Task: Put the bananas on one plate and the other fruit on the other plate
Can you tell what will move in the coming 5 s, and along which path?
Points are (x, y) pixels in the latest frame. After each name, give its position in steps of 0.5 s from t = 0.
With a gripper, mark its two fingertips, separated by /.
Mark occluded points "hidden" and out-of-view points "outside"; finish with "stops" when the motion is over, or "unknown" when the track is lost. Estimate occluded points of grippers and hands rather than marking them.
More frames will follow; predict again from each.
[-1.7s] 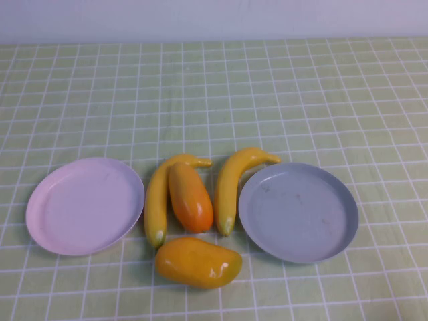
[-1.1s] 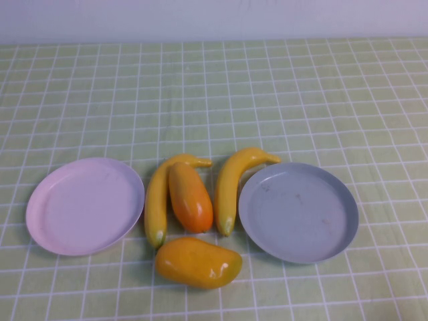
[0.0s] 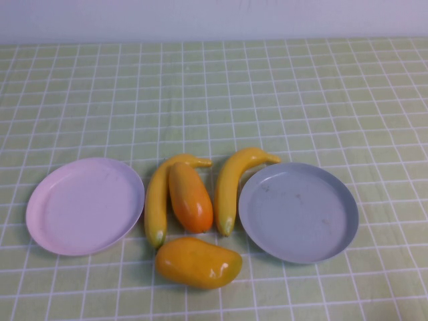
yellow-orange mango: (198, 263) (198, 263) (198, 263) (198, 263) (198, 263) (198, 263) (198, 263) (198, 259) (174, 231) (82, 201) (71, 209)
robot's left gripper: outside outside (45, 256)/(45, 256) (112, 237)/(112, 237) (180, 251)/(177, 264) (218, 239)/(208, 286) (215, 247)/(202, 292) (208, 253)/(196, 289) (171, 205)/(191, 236) (68, 196)/(99, 205) (46, 189)/(89, 194)

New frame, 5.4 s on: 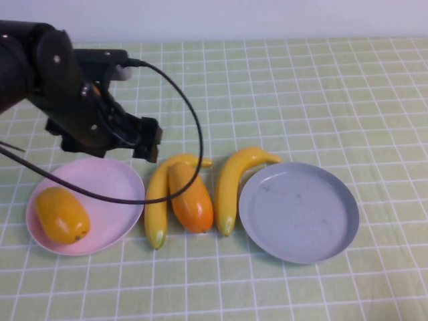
yellow-orange mango: (62, 215) (65, 209) (67, 205) (67, 205) (67, 206) (66, 206) (64, 206) (61, 206) (58, 203) (52, 197) (47, 195)
red-orange mango: (191, 198) (191, 198) (192, 199) (166, 180) (122, 147) (97, 152) (100, 201) (99, 221) (93, 217) (84, 214) (80, 213)
robot's left gripper: (106, 152)/(150, 156) (172, 185)/(215, 189) (174, 195)/(215, 199) (182, 190)/(212, 197) (142, 107)/(171, 124) (78, 135)/(106, 153) (88, 211)/(117, 226) (83, 213)/(113, 226) (75, 210)/(115, 225) (92, 145)/(93, 146) (52, 153)/(52, 153)

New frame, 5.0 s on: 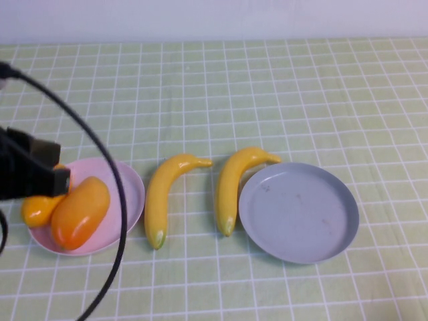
robot's left gripper: (52, 153)/(52, 153) (38, 258)/(38, 258) (32, 251)/(33, 251) outside outside stops
robot's right gripper: outside outside outside outside outside outside outside outside outside (332, 214)/(332, 214) (220, 179)/(240, 178)

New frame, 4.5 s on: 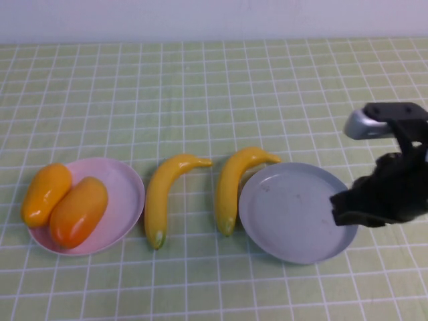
yellow banana: (235, 183) (235, 183) (235, 183) (233, 180) (238, 172) (290, 161) (336, 213) (331, 213) stops
yellow banana: (165, 192) (165, 192) (165, 192) (165, 192) (165, 192) (165, 192) (165, 192) (165, 192) (165, 192) (165, 192) (174, 191)
robot's right gripper: (343, 219)/(343, 219) (223, 179)/(241, 178) (212, 173)/(239, 175) (214, 175)/(241, 177) (211, 166)/(230, 168) (280, 152)/(302, 152) (314, 207)/(336, 208) (287, 185)/(322, 189) (173, 171)/(203, 174) (150, 176)/(179, 181) (156, 179)/(180, 182)

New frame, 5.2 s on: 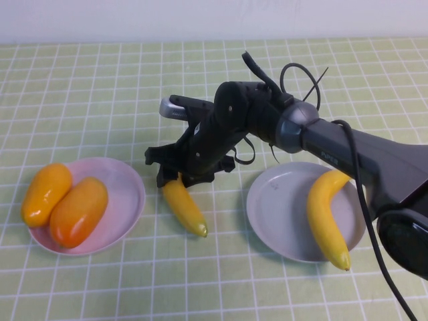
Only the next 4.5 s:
yellow banana: (182, 189) (228, 145) (252, 171) (275, 197) (285, 207) stops
robot's right gripper: (161, 181)/(180, 183) (205, 138)/(226, 136) (266, 184)/(287, 188) (261, 190)/(291, 195) (306, 182)/(310, 182) (408, 260)/(408, 260) (425, 261)/(425, 260) outside outside outside

